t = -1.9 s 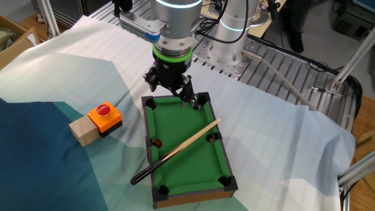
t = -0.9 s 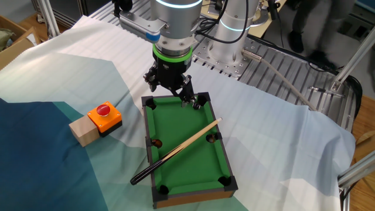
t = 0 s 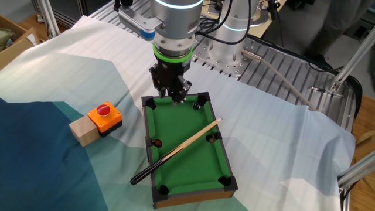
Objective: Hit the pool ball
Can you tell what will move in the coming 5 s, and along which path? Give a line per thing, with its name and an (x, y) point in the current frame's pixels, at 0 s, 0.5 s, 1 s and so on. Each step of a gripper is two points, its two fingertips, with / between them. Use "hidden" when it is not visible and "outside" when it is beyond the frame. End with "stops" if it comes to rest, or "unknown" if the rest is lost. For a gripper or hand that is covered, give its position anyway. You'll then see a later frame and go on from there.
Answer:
gripper: (176, 105)/(162, 95) (170, 101)/(168, 100) (170, 101)/(168, 100) (170, 101)/(168, 100) (170, 101)/(168, 100) (170, 101)/(168, 100) (176, 95)/(176, 95) (180, 98)/(180, 98) (181, 113)/(181, 113) (173, 123)/(173, 123) (167, 132)/(167, 132)

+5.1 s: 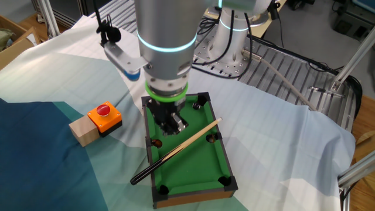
gripper: (167, 136)/(167, 136) (164, 145)/(164, 145) (163, 145)/(163, 145) (165, 145)/(165, 145) (165, 144)/(165, 144) (165, 143)/(165, 143) (165, 144)/(165, 144) (163, 143)/(163, 143) (163, 150)/(163, 150) (166, 158)/(166, 158) (169, 164)/(166, 159)

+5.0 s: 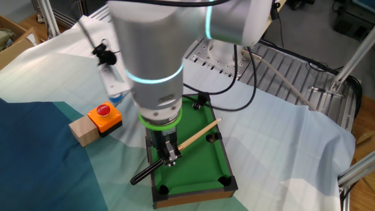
gripper: (169, 163)/(166, 159) (169, 166)/(165, 161) (163, 167)/(159, 161) (162, 168)/(158, 162) (161, 170)/(154, 162) (158, 172)/(152, 166) (155, 172)/(150, 166) (157, 174)/(148, 165) (155, 172)/(150, 167) stops

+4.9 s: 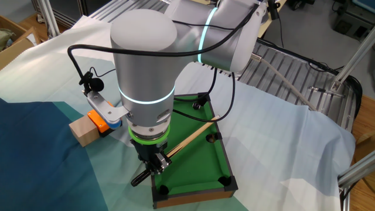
wooden pool cue with black handle: (175, 151) (174, 149) (174, 147) (169, 150) (163, 155) (157, 159) (161, 162) stops
gripper: (154, 172)/(151, 168) (153, 170)/(150, 166) (152, 169)/(149, 165) (147, 173)/(143, 170) (145, 176)/(140, 173) (141, 183)/(136, 180) (149, 190)/(143, 186) (148, 190)/(142, 187) (149, 187)/(143, 185) (149, 189)/(144, 186) (151, 189)/(146, 186)

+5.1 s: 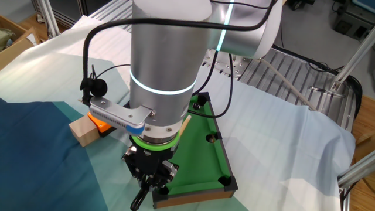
gripper: (151, 189)/(145, 186) (145, 187)/(139, 184) (145, 185)/(139, 183) (146, 184)/(141, 181) (145, 189)/(140, 186) stops

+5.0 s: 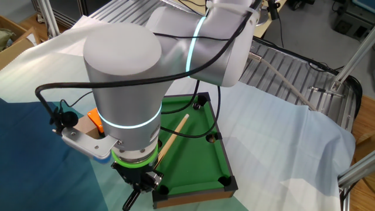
wooden pool cue with black handle: (156, 162) (157, 161) (158, 158) (160, 155) (158, 155) (162, 151) stops
gripper: (143, 189)/(138, 187) (143, 188)/(138, 185) (145, 184)/(140, 181) (147, 181)/(142, 178) (147, 180)/(142, 177) (149, 177)/(144, 174) (149, 176)/(144, 173) (148, 176)/(144, 173) (148, 174)/(143, 171) stops

